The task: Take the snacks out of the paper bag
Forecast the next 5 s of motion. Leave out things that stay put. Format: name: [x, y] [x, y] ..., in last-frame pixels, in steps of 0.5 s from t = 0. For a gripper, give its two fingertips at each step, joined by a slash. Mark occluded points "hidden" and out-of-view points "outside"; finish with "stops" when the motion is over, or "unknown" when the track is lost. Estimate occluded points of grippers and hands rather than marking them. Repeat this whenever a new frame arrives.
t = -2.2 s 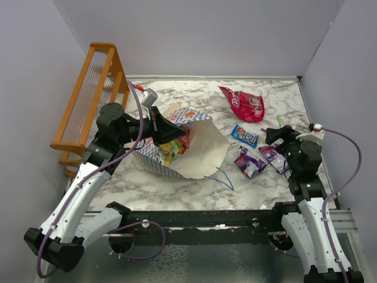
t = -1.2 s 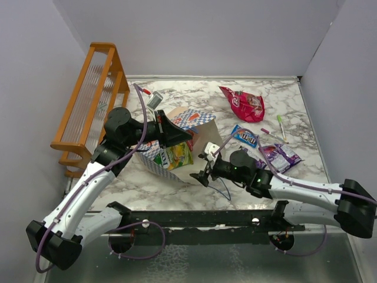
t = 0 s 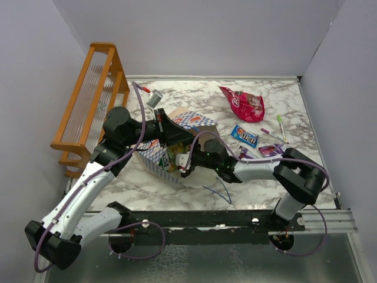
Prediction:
green and yellow candy bag: [173, 157] [174, 157] [173, 156] [174, 154] [185, 160] [198, 166] [224, 141] [246, 123] [254, 125] [254, 138] [256, 141]
robot's right gripper: [177, 160]/[179, 140] [177, 159]/[175, 141] [176, 152]/[175, 145] [180, 150]/[180, 149] [188, 149]/[188, 149] [206, 161]/[206, 160] [230, 145]/[231, 145] [263, 122]/[263, 122] [264, 131]/[265, 131] [260, 142]/[263, 143] [251, 122]/[265, 123]

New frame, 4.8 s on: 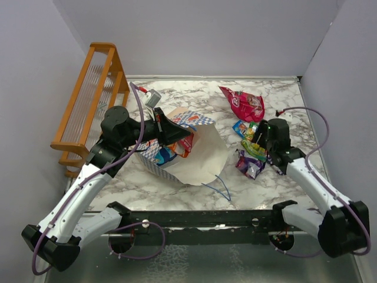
small red snack packet: [186, 142] [186, 142] [186, 142] [186, 142] hidden hidden [183, 146] [187, 152] [202, 157] [231, 114] hidden
robot's right gripper: [257, 134]/[268, 138] [233, 139]/[245, 129] [200, 166]/[204, 151] [186, 158]/[193, 147] [177, 144]/[186, 135] [181, 136]/[183, 134] [186, 135]/[186, 135] [193, 153]/[193, 153] [208, 159]/[208, 159] [233, 118]/[233, 118] [259, 108]/[259, 108]

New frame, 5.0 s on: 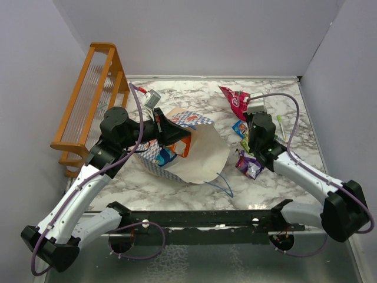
checkered paper bag: [184, 147] [186, 147] [186, 148] [188, 153] [188, 153] [188, 153] [188, 153] [187, 151] [185, 149] [184, 152] [184, 155]
orange snack bag: [178, 144] [178, 144] [179, 146] [181, 149] [181, 149] hidden hidden hidden [182, 152] [185, 155] [190, 159]
robot's left gripper: [191, 132]/[191, 132] [191, 133]/[191, 133] [193, 141]/[193, 141] [195, 144]/[195, 144] [196, 144]/[196, 144] [197, 142]/[197, 142] [197, 142]/[197, 142] [197, 142]/[197, 142] [197, 142]/[197, 142] [194, 139]/[194, 139] [192, 138]/[192, 138]
robot's right gripper: [259, 109]/[259, 109] [252, 123]/[252, 123] [240, 124]/[249, 121] [224, 133]/[233, 123] [199, 176]/[200, 156] [181, 166]/[182, 143] [176, 158]/[173, 138] [170, 156]/[167, 137] [168, 149]/[167, 142] [175, 147]/[175, 147] [187, 153]/[187, 153]

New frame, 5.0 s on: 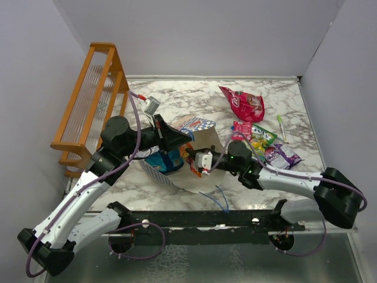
checkered paper bag: [184, 155] [184, 154] [184, 153] [185, 152] [187, 156] [190, 160] [191, 161] [190, 161] [189, 162] [188, 162] [183, 161]
small red snack packet: [242, 130] [242, 130] [242, 130] [242, 130] [236, 133] [228, 138] [225, 139] stops
orange snack bag: [190, 159] [201, 159] [227, 148] [246, 111] [243, 120] [241, 130] [241, 134] stops
robot's left gripper: [192, 137]/[192, 137] [191, 137]/[191, 137] [190, 136]/[190, 136] [189, 137]/[189, 137] [193, 139]/[193, 139] [195, 144]/[195, 144] [195, 147]/[195, 147] [195, 147]/[195, 147] [195, 149]/[195, 149] [197, 151]/[197, 151] [196, 152]/[196, 152]
robot's right gripper: [187, 153]/[187, 152] [199, 154]/[200, 154] [240, 145]/[241, 145] [258, 99]/[258, 98] [259, 113]/[259, 113] [251, 117]/[262, 117] [231, 118]/[248, 108] [215, 170]/[215, 147] [186, 185]/[182, 166] [171, 170]/[168, 150] [163, 157]/[162, 142]

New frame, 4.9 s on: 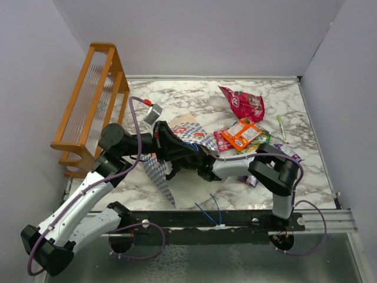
checkered paper bag: [184, 162] [181, 158] [182, 158] [180, 158] [179, 154] [178, 148] [170, 137] [160, 133] [151, 134] stops
large blue snack bag: hidden hidden hidden [177, 166] [180, 159] [183, 135] [201, 95] [242, 96] [226, 124] stops
robot's left gripper: [197, 151]/[197, 151] [190, 152]/[190, 152] [179, 150]/[179, 150] [179, 146]/[179, 146] [170, 122]/[170, 122] [164, 97]/[164, 97] [150, 89]/[150, 89] [126, 96]/[128, 95] [111, 89]/[134, 80] [107, 76]/[133, 73] [84, 81]/[115, 85]
robot's right gripper: [164, 161]/[162, 144] [165, 148]/[165, 147] [174, 153]/[174, 153] [179, 155]/[179, 155] [184, 157]/[184, 157] [187, 127]/[187, 127] [214, 81]/[214, 81] [247, 83]/[247, 83] [245, 108]/[245, 108] [235, 113]/[251, 104] [269, 115]/[290, 99]

